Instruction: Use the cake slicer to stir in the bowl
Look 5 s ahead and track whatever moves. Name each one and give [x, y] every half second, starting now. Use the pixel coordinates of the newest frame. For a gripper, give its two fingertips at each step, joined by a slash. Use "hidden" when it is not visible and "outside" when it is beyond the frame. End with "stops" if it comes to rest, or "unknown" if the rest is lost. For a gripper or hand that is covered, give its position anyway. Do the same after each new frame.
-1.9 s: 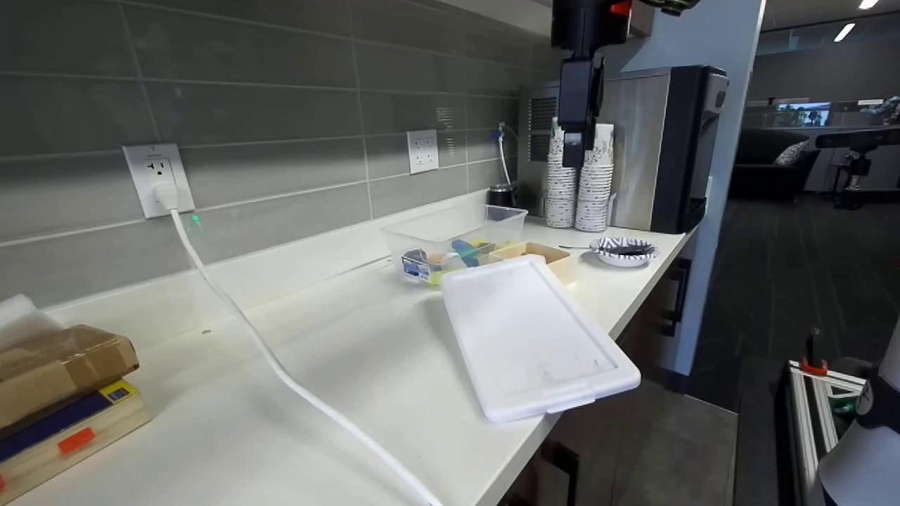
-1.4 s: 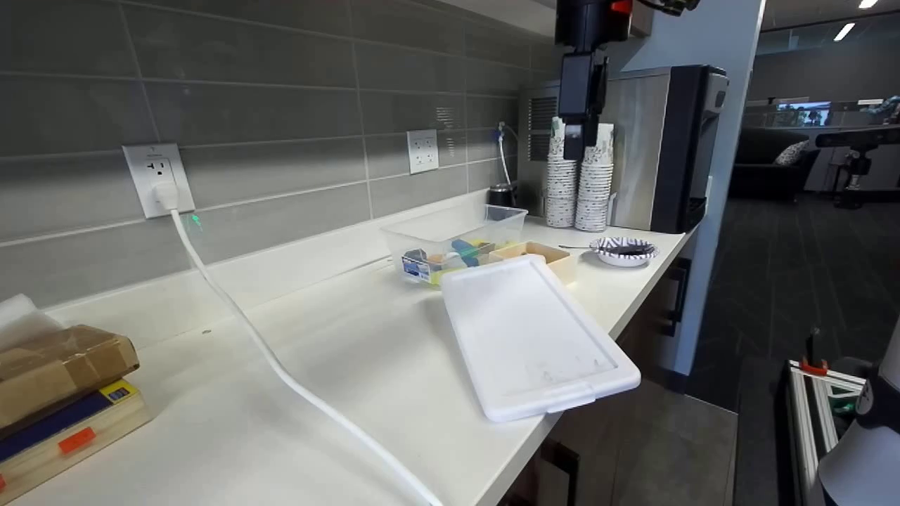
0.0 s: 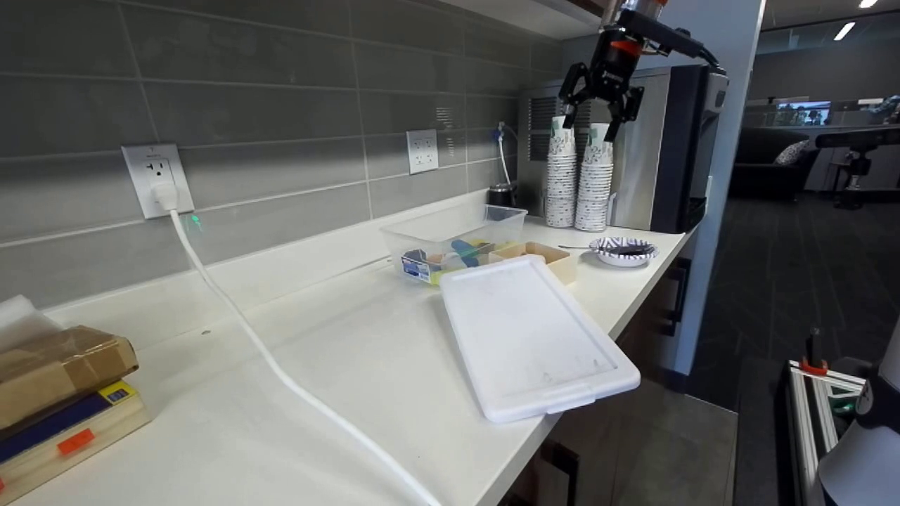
cake slicer: [595, 249] [595, 249] [595, 249] [595, 249] [595, 249] [595, 249] [592, 249] [583, 249] [571, 242] [566, 217] [579, 188]
blue and white patterned bowl: [624, 252] [624, 252] [624, 252] [624, 252] [624, 252] [624, 252] [620, 251] [611, 249] stops
gripper: [608, 142]/[569, 131] [600, 174]/[559, 164] [594, 200]/[554, 191] [591, 227]/[554, 216] [591, 252]/[555, 240] [590, 256]/[554, 244] [581, 258]/[564, 253] [576, 257]/[571, 255] [571, 249]/[569, 248] [564, 219]/[563, 218] [581, 178]/[580, 178]

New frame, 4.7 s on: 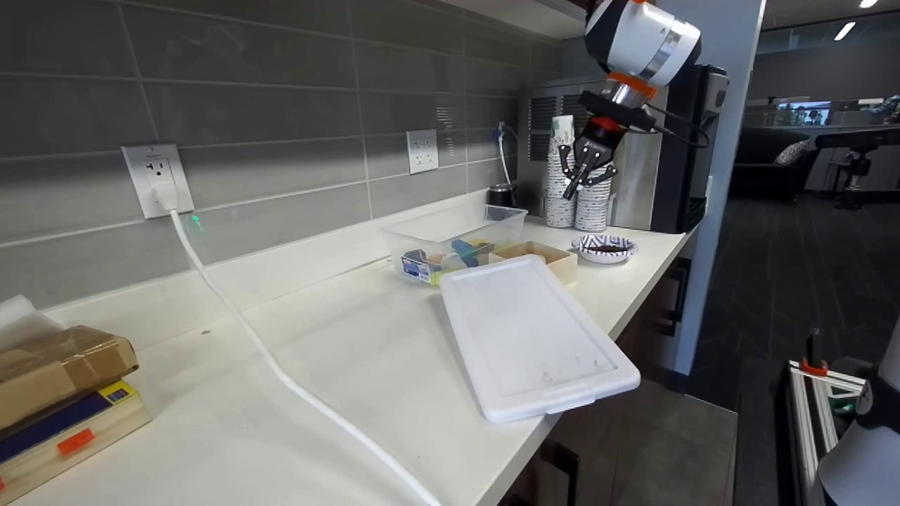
cake slicer: [567, 201] [589, 176] [587, 185] [580, 203] [587, 218] [598, 232] [602, 231] [609, 226] [624, 229] [617, 227] [609, 225]
gripper: [568, 201]/[566, 200] [594, 168]/[593, 167] [591, 176]/[590, 175] [576, 194]/[575, 193] [580, 211]/[579, 210] [592, 223]/[590, 222] [593, 219]/[592, 218] [600, 212]/[599, 211] [618, 215]/[616, 215] [612, 214]/[611, 213] [597, 202]/[596, 201]

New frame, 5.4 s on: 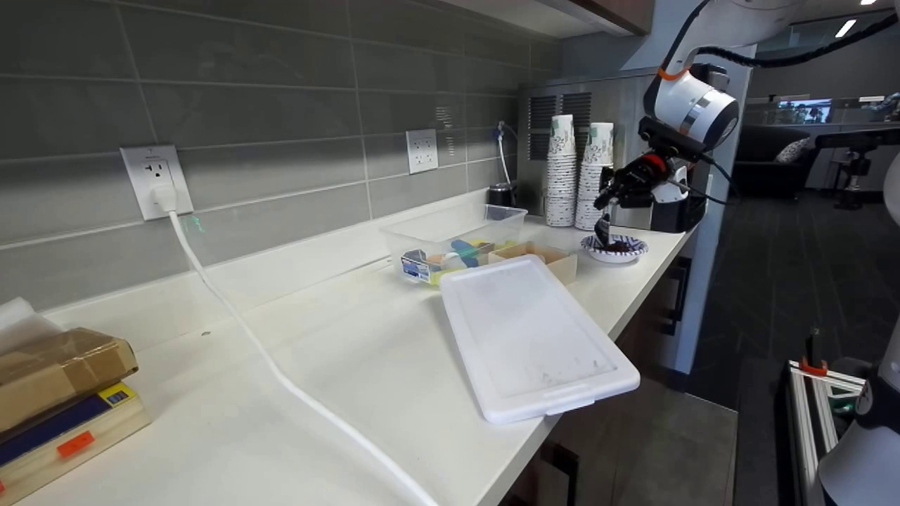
cake slicer: [603, 224] [619, 229] [635, 234] [621, 234] stops
gripper: [599, 207]/[598, 206] [614, 220]/[613, 219] [630, 225]/[628, 225] [613, 227]/[612, 226] [603, 224]/[601, 223] [615, 224]/[613, 223] stops

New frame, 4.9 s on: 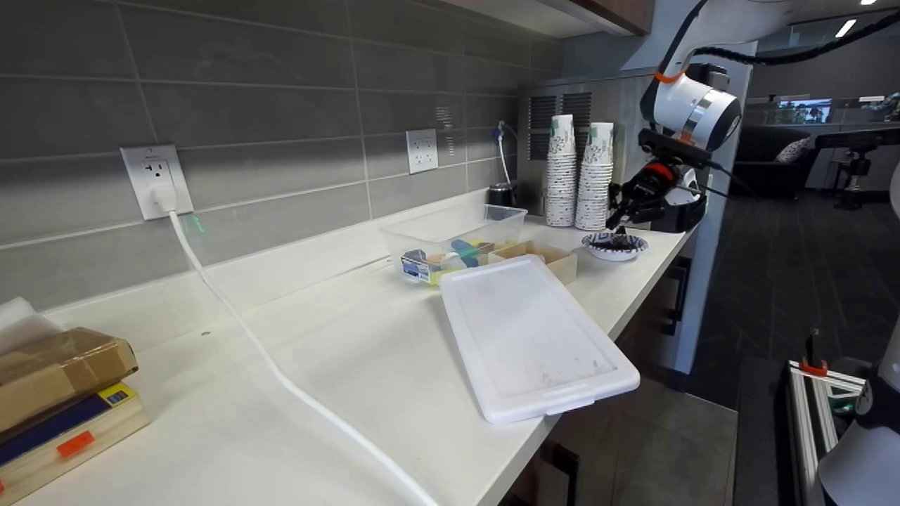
cake slicer: [620, 232] [615, 232] [610, 233] [596, 232] [604, 232] [613, 233] [623, 233] [612, 233] [601, 233] [603, 235] [610, 238]
gripper: [611, 228]/[610, 227] [606, 229]/[605, 229] [602, 233]/[600, 232] [589, 231]/[588, 230] [585, 226]/[584, 226] [601, 223]/[599, 222] [614, 228]/[612, 228] [603, 226]/[602, 225] [590, 229]/[589, 228] [592, 225]/[591, 225] [601, 238]/[599, 238]

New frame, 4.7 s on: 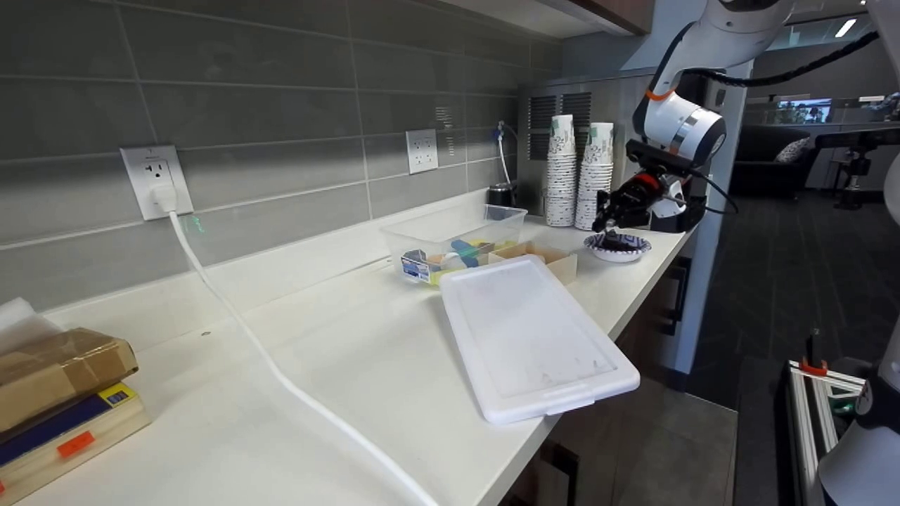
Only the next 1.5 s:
cake slicer: [609, 236] [611, 240] [600, 240] [590, 240]
gripper: [597, 230]/[596, 229] [599, 243]/[598, 242] [585, 244]/[583, 243] [575, 243]/[574, 243]

